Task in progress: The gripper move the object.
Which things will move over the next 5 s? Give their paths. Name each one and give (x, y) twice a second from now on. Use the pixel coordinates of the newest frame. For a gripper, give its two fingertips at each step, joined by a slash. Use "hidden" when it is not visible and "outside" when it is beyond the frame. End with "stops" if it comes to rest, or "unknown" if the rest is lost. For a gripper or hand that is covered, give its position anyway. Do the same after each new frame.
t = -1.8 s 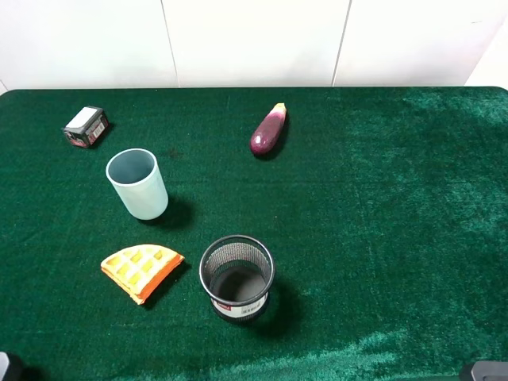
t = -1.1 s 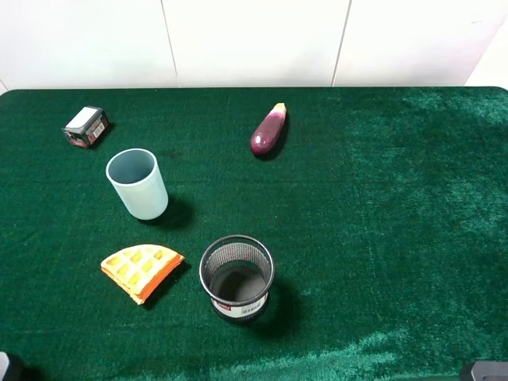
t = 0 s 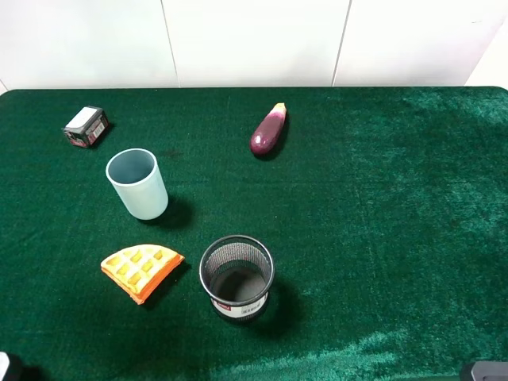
small black box with white label: (86, 127) (86, 127) (86, 127) (86, 127) (86, 127) (86, 127) (86, 127) (86, 127) (84, 127) (83, 126) (77, 114)
black robot gripper: outside outside outside (22, 95)/(2, 90) (60, 103)/(22, 97) (84, 119)/(48, 112) (105, 132)/(70, 125) (101, 134)/(73, 126) (96, 134)/(74, 125) (94, 133)/(74, 125) (90, 120)/(67, 112)

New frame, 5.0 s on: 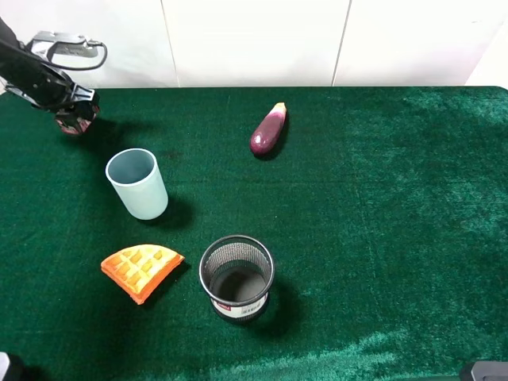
small black box with white label: (77, 114) (69, 104) (56, 87) (71, 75) (89, 56) (120, 47) (156, 49) (199, 61) (245, 76) (305, 104) (357, 152)
black robot gripper: (90, 120)/(67, 112) (83, 109)/(59, 101) (73, 94)/(46, 84) (89, 82)/(61, 71) (107, 64)/(77, 52) (138, 55)/(107, 43) (174, 57)/(143, 45) (216, 70)/(186, 55) (261, 86)/(233, 70) (319, 115)/(293, 96) (371, 164)/(347, 143)

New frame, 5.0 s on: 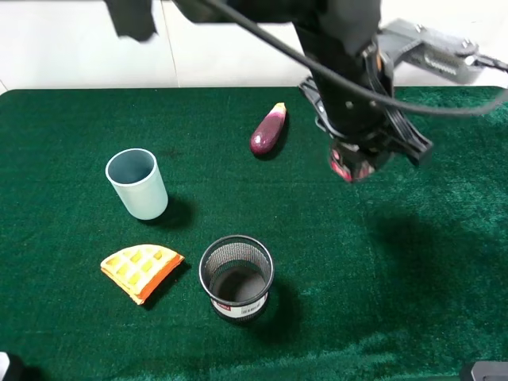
small black box with white label: (361, 156) (374, 208) (359, 233) (343, 257) (336, 265) (332, 269) (331, 272) stops
black robot gripper: (375, 168)/(351, 147) (387, 222)/(364, 199) (372, 247)/(350, 224) (354, 270)/(334, 248) (346, 278)/(328, 255) (342, 282)/(324, 258) (346, 293)/(318, 253) (355, 297)/(319, 242) (368, 275)/(327, 218) (360, 231)/(318, 179) (313, 171)/(273, 131)

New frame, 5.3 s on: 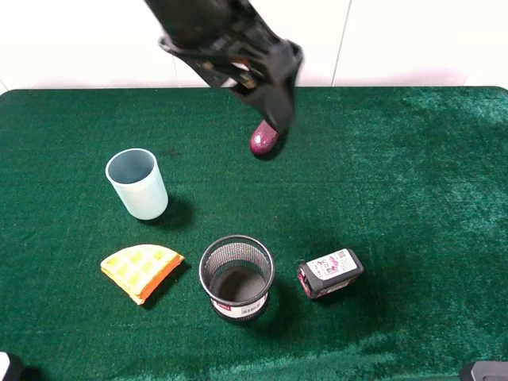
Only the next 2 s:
black robot gripper: (283, 132)/(245, 100) (194, 117)/(174, 100) (65, 148)/(62, 129) outside outside

